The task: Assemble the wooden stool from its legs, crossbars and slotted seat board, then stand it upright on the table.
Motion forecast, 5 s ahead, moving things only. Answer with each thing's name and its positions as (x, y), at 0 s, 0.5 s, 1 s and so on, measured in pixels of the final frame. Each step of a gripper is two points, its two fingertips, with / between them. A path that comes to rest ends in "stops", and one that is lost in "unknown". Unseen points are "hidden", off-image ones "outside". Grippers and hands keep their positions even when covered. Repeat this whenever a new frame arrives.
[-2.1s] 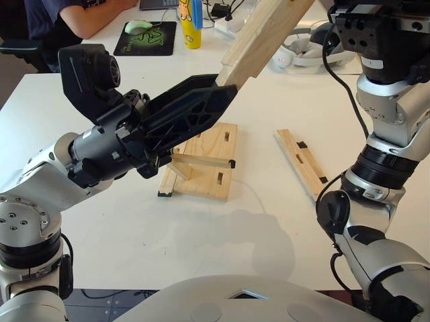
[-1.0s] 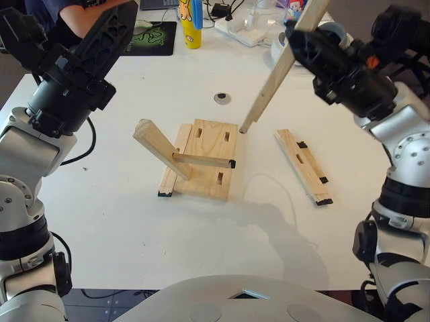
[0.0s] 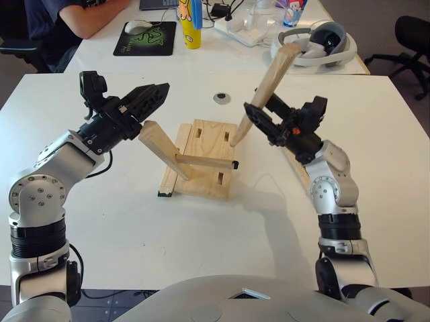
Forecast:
plain wooden leg: (265, 93) (216, 54) (196, 29) (243, 72) (271, 121) (272, 149) (264, 157) (262, 159) (258, 156) stops
left gripper: (163, 84)/(169, 85) (164, 79)/(169, 80) (160, 72)/(166, 74) (149, 74)/(155, 76) (143, 84)/(149, 84) (143, 87)/(148, 87) (144, 84)/(149, 84) (145, 81)/(150, 80) (146, 76)/(153, 75) (132, 41)/(140, 42) (146, 63)/(163, 65)
right gripper: (244, 103)/(255, 89) (208, 46)/(220, 40) (184, 14)/(198, 10) (213, 75)/(224, 62) (245, 133)/(250, 115) (248, 164)/(252, 144) (242, 171)/(246, 152) (241, 173)/(245, 154) (238, 171)/(241, 152) stops

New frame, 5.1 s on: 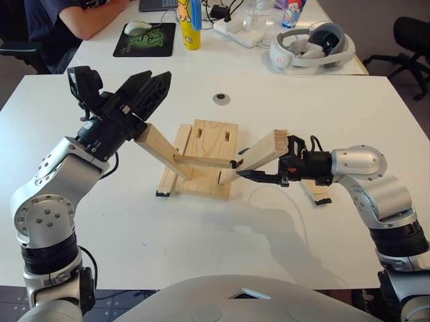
slotted wooden seat board: (207, 159) (207, 158) (206, 158) (207, 157) (207, 155) (201, 151) (206, 151) (212, 149) stops
plain wooden leg: (163, 152) (164, 151) (164, 151) (165, 149) (169, 145) (164, 139) (173, 139) (179, 140) stops
plain wooden leg: (256, 157) (250, 153) (245, 149) (242, 145) (242, 143) (236, 141) (251, 148) (257, 141) (261, 139) stops
short black-tipped wooden crossbar: (205, 162) (204, 159) (204, 157) (204, 154) (207, 152) (200, 147) (211, 150) (217, 148) stops
left gripper: (150, 71)/(170, 72) (145, 77)/(165, 79) (140, 83)/(159, 86) (139, 85)/(159, 89) (145, 81)/(166, 85) (140, 75)/(162, 78) (162, 66)/(183, 72) (167, 71)/(189, 77) (152, 65)/(173, 65) (119, 87)/(140, 86) (120, 113)/(141, 113)
right gripper: (236, 172)/(238, 153) (232, 169)/(234, 150) (229, 166)/(230, 147) (228, 163)/(228, 144) (229, 160)/(229, 142) (222, 156)/(224, 140) (222, 179)/(228, 163) (259, 173)/(262, 156) (272, 113)/(286, 99) (293, 118)/(311, 110) (295, 148)/(310, 140)

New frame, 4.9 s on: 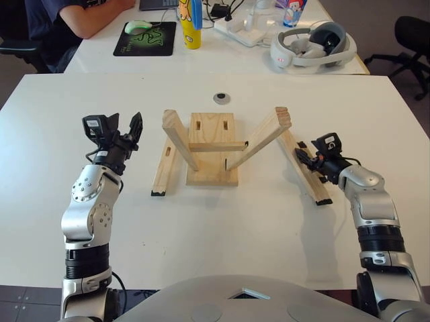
black-tipped wooden leg: (302, 166) (302, 166) (302, 166) (302, 166) (302, 167) (297, 163) (290, 148) (282, 150) stops
left gripper: (118, 113)/(140, 112) (126, 116)/(148, 116) (128, 118)/(149, 118) (128, 120)/(150, 120) stops
right gripper: (295, 149)/(311, 141) (298, 144)/(303, 139) (294, 152)/(305, 144) (295, 155)/(309, 144) (292, 162)/(305, 150) (284, 161)/(292, 152) (279, 147)/(284, 140) (271, 134)/(277, 128) (308, 133)/(316, 126) (312, 146)/(320, 140) (304, 152)/(313, 144)

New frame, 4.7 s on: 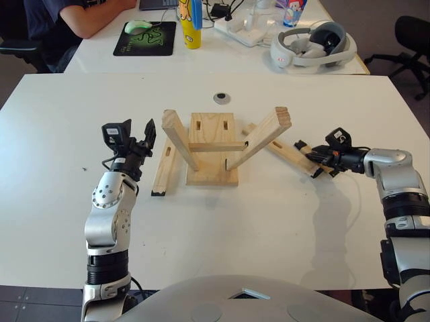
short black-tipped wooden crossbar: (316, 158) (316, 158) (316, 158) (296, 108) (270, 45) (241, 7) (213, 7) (207, 3) (204, 4) (190, 7) (182, 2)
right gripper: (305, 155)/(312, 149) (304, 150)/(315, 140) (303, 155)/(312, 146) outside outside outside (188, 0)/(198, 0) (177, 0)/(189, 0) (176, 0)/(188, 0) outside (236, 0)/(259, 0)

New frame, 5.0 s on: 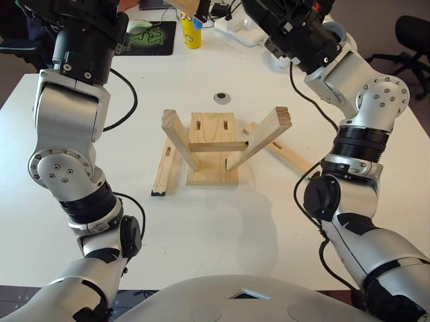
short black-tipped wooden crossbar: (181, 1) (129, 63) (137, 98) (153, 128) (156, 136) (160, 138) (157, 138) (153, 134) stops
left gripper: outside (100, 40)/(112, 44) (119, 71)/(129, 75) (141, 108)/(149, 110) (146, 118)/(153, 121) (153, 120)/(160, 123) (150, 119)/(158, 122) (138, 90)/(147, 91) (129, 47)/(135, 48) (142, 83)/(148, 81) (131, 89)/(138, 88)
right gripper: (236, 0)/(259, 0) (270, 25)/(289, 25) (276, 64)/(292, 62) (278, 105)/(291, 100) (283, 108)/(293, 104) (285, 104)/(294, 102) (284, 104)/(293, 101) (285, 101)/(293, 99) (285, 101)/(293, 98) (286, 99)/(294, 96) (289, 97)/(298, 95)

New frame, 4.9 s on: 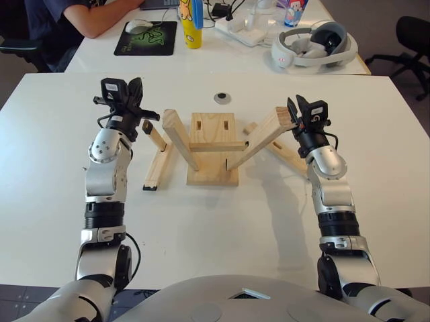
slotted wooden seat board: (212, 148) (212, 148) (212, 148) (212, 148) (212, 148) (212, 148) (212, 148) (209, 154) (202, 167) (198, 172) (196, 172)
plain wooden leg: (180, 140) (180, 140) (180, 140) (180, 140) (180, 140) (180, 140) (180, 140) (170, 140) (145, 140) (134, 140) (131, 141)
plain wooden leg: (260, 138) (260, 138) (260, 138) (260, 138) (260, 138) (260, 138) (259, 138) (241, 148) (196, 172) (177, 182) (175, 182)
short black-tipped wooden crossbar: (218, 146) (218, 146) (218, 146) (218, 146) (218, 146) (218, 146) (218, 146) (206, 151) (175, 162) (162, 167) (160, 167)
black-tipped wooden leg: (162, 156) (162, 156) (162, 156) (162, 156) (163, 156) (162, 101) (138, 25) (88, 8) (53, 8) (40, 8) (42, 8)
short black-tipped wooden crossbar: (155, 135) (154, 135) (154, 135) (153, 134) (153, 134) (144, 79) (132, 11) hidden hidden hidden hidden
left gripper: (134, 79)/(140, 78) (121, 117)/(131, 117) (123, 140)/(135, 141) (135, 154)/(149, 156) (146, 167)/(163, 170) (143, 125)/(164, 128) (118, 56)/(146, 57) (72, 24)/(104, 21) (37, 12)/(71, 6) (25, 8)/(59, 1) (28, 9)/(60, 1)
right gripper: (288, 97)/(297, 95) (293, 97)/(301, 95) (294, 97)/(302, 94) (293, 97)/(301, 94) (292, 97)/(300, 94) (295, 84)/(303, 82) (275, 92)/(282, 89) (239, 133)/(244, 126) (244, 132)/(248, 126) (239, 139)/(242, 132) (229, 152)/(230, 144)

